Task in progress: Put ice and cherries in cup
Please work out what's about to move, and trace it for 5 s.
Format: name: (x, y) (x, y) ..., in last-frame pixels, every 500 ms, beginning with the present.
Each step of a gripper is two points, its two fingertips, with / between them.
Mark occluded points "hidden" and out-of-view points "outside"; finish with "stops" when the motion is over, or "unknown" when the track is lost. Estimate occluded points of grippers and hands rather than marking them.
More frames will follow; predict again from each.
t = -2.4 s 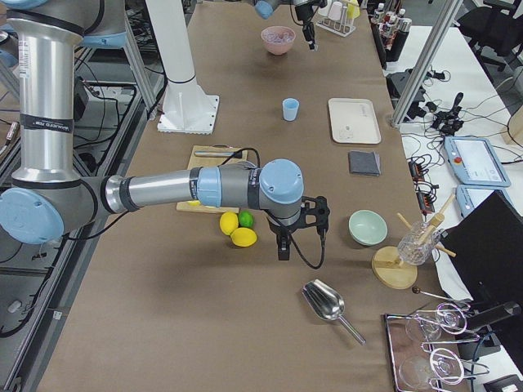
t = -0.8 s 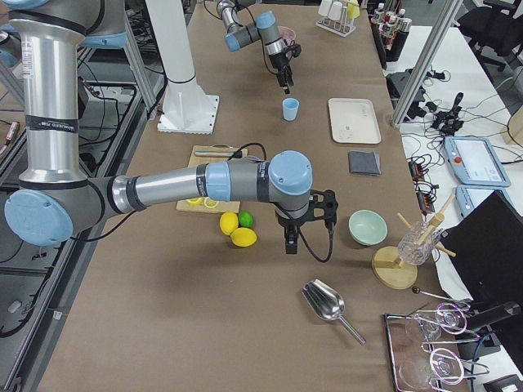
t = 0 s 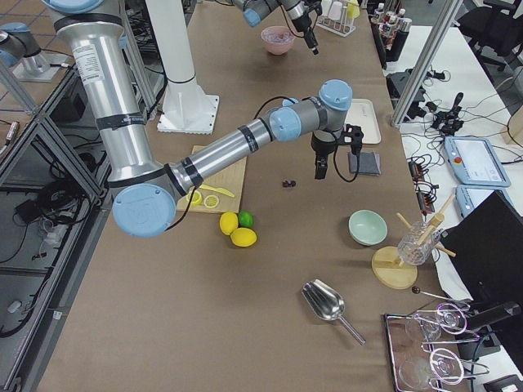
pair of dark cherries: (288, 184) (288, 184) (288, 184) (288, 184) (288, 184) (288, 184) (288, 184) (295, 167) (302, 147) (309, 127) (296, 105)
robot's left gripper: (316, 49)/(316, 57) (326, 14)/(325, 22) outside/(320, 3) stops
robot's right gripper: (318, 158)/(318, 180) (310, 145)/(310, 164) (301, 160)/(301, 178) (296, 168)/(296, 185) (291, 170)/(291, 187) (289, 176)/(288, 188) (286, 180)/(286, 189) (288, 183)/(288, 183) (297, 166)/(297, 166) (308, 117)/(308, 117) (291, 96)/(291, 97)

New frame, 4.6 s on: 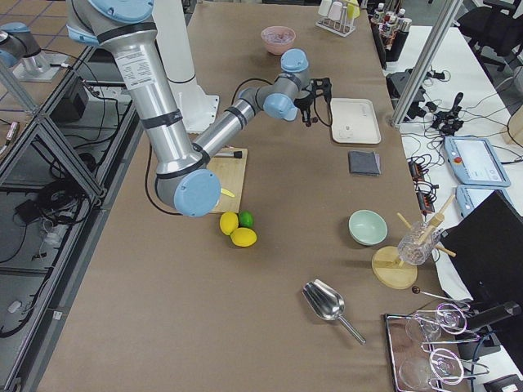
pair of dark cherries: (311, 122) (291, 99) hidden hidden hidden hidden hidden hidden hidden hidden hidden
robot's left gripper: outside/(318, 4) outside/(316, 5) outside/(315, 5) outside/(315, 5) outside/(315, 5) outside/(313, 6) outside outside stops
robot's right gripper: (305, 106)/(306, 107) (287, 97)/(287, 97) (285, 95)/(285, 95) (288, 96)/(288, 96) (288, 96)/(289, 100) (291, 89)/(292, 103) (309, 129)/(313, 148) (316, 204)/(322, 231) (299, 256)/(304, 287) (294, 277)/(297, 308) (306, 264)/(308, 294)

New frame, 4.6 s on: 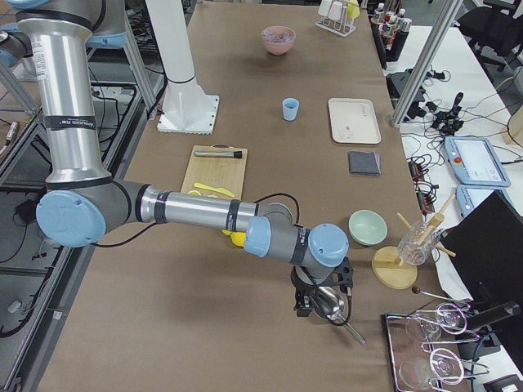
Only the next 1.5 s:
robot's right gripper: (295, 277)/(298, 308) (308, 260)/(310, 290) stops

